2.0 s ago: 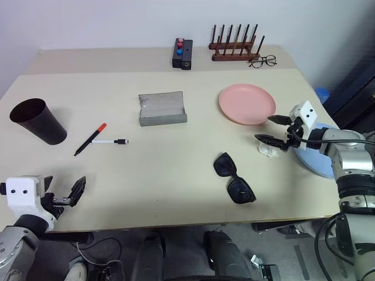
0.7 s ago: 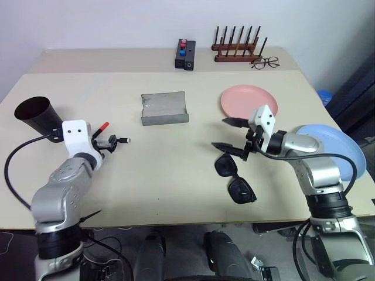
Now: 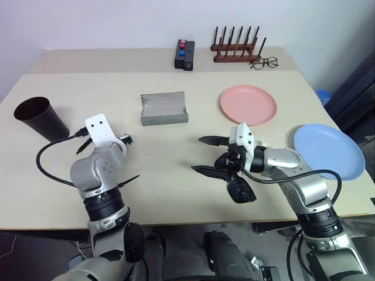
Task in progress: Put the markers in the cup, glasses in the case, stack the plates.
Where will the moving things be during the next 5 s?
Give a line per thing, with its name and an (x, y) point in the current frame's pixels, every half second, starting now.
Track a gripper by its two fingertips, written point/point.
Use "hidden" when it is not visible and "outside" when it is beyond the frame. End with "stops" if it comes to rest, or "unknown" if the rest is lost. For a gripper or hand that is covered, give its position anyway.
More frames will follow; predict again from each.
white marker with black cap: (110, 142) hidden hidden (117, 146) (117, 144) (92, 88) hidden hidden (10, 98) (34, 104) hidden
left gripper: (110, 139)/(127, 135) (109, 139)/(118, 144) (107, 145)/(114, 148) (112, 152)/(119, 153) (113, 145)/(120, 145) (90, 95)/(96, 94) (9, 76)/(15, 76) (8, 93)/(15, 93) (11, 104)/(17, 102) (8, 94)/(29, 91) (17, 82)/(47, 79)
right gripper: (190, 167)/(198, 139) (190, 172)/(197, 144) (189, 171)/(196, 143) (188, 172)/(195, 144) (186, 172)/(193, 145) (182, 166)/(190, 138) (158, 145)/(169, 115) (162, 148)/(173, 120) (165, 149)/(175, 121) (163, 152)/(173, 124) (163, 153)/(173, 125)

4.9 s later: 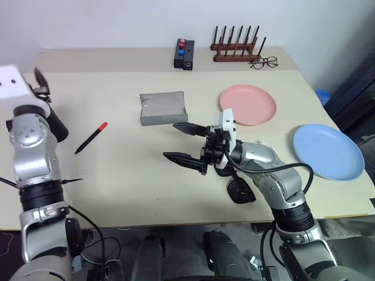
black marker with red cap: (90, 139) (90, 139) (63, 102) (36, 65) hidden (5, 88) hidden hidden (47, 118) stops
grey glasses case: (163, 109) (163, 109) (163, 109) (163, 109) (163, 109) (163, 109) (163, 109) (163, 109) (163, 109) (162, 109) (162, 127)
left gripper: (5, 71)/(36, 67) (66, 124)/(93, 126) (50, 98)/(67, 98) (34, 71)/(42, 71) (8, 83)/(13, 83) (6, 96)/(12, 96) (13, 91)/(27, 89) (20, 76)/(47, 72) (119, 102)/(136, 112) (150, 116)/(162, 129) (153, 137)/(160, 146)
right gripper: (162, 153)/(172, 125) (164, 153)/(174, 126) (164, 152)/(174, 125) (164, 151)/(175, 124) (162, 148)/(174, 121) (161, 147)/(173, 120) (161, 147)/(173, 120) (161, 146)/(173, 120) (178, 148)/(189, 121) (214, 160)/(224, 133) (225, 161)/(236, 135)

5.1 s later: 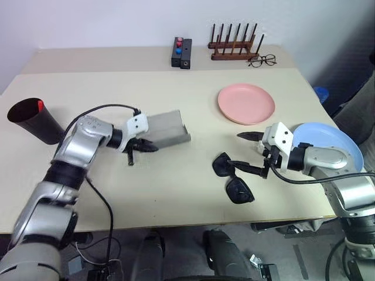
grey glasses case: (162, 131) (163, 162) (163, 162) (163, 162) (163, 162) (163, 162) (162, 163) (159, 164) stops
black sunglasses: (234, 178) (234, 178) (234, 178) (235, 178) (238, 179) (252, 176) (242, 165) (207, 150) (163, 160) (166, 163) (163, 167)
left gripper: (154, 142)/(159, 149) (158, 170)/(156, 181) (154, 163)/(156, 184) (157, 164)/(161, 185) (161, 165)/(166, 186) (164, 164)/(170, 185) (157, 159)/(164, 178) (122, 145)/(134, 161) (99, 171)/(112, 187) (99, 172)/(112, 188) (105, 170)/(117, 185)
right gripper: (226, 161)/(237, 135) (230, 170)/(238, 145) (230, 180)/(241, 160) (231, 178)/(245, 161) (234, 179)/(250, 162) (247, 175)/(253, 164) (245, 170)/(249, 159) (214, 154)/(217, 146) (169, 162)/(172, 154) (172, 165)/(174, 157) (168, 169)/(172, 153)

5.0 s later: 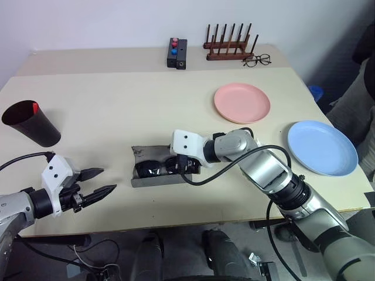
grey glasses case: (161, 166) (164, 166) (164, 166) (163, 170) (164, 176) stops
pink plate: (247, 104) (247, 104) (247, 104) (247, 104) (247, 104) (247, 104) (247, 104) (272, 91) (309, 106) (327, 143) (331, 150)
left gripper: (105, 170)/(117, 185) (105, 123)/(128, 138) (156, 125)/(159, 129) (160, 146)/(162, 151) (161, 163)/(162, 169) (148, 149)/(151, 155) (142, 152)/(146, 157) (157, 148)/(161, 154) (169, 148)/(172, 153) (177, 149)/(180, 154) (176, 151)/(180, 156)
right gripper: (168, 169)/(172, 153) (171, 162)/(173, 139) (207, 169)/(210, 149) (213, 176)/(217, 155) (214, 165)/(219, 146) (210, 149)/(216, 131) (233, 127)/(239, 118) (255, 117)/(259, 111) (279, 129)/(284, 122) (272, 152)/(279, 139) (265, 158)/(273, 146)

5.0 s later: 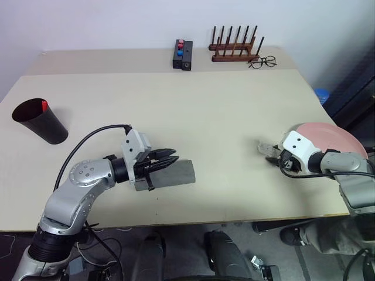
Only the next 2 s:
crumpled white tissue: (268, 150) (296, 133) hidden hidden hidden
left gripper: (176, 151)/(180, 156) (174, 150)/(178, 156) (144, 148)/(149, 152) (100, 144)/(106, 146) (74, 143)/(81, 143)
right gripper: (265, 158)/(273, 146) (300, 139)/(305, 133) (297, 134)/(303, 128) (260, 130)/(268, 120) (237, 128)/(246, 117)

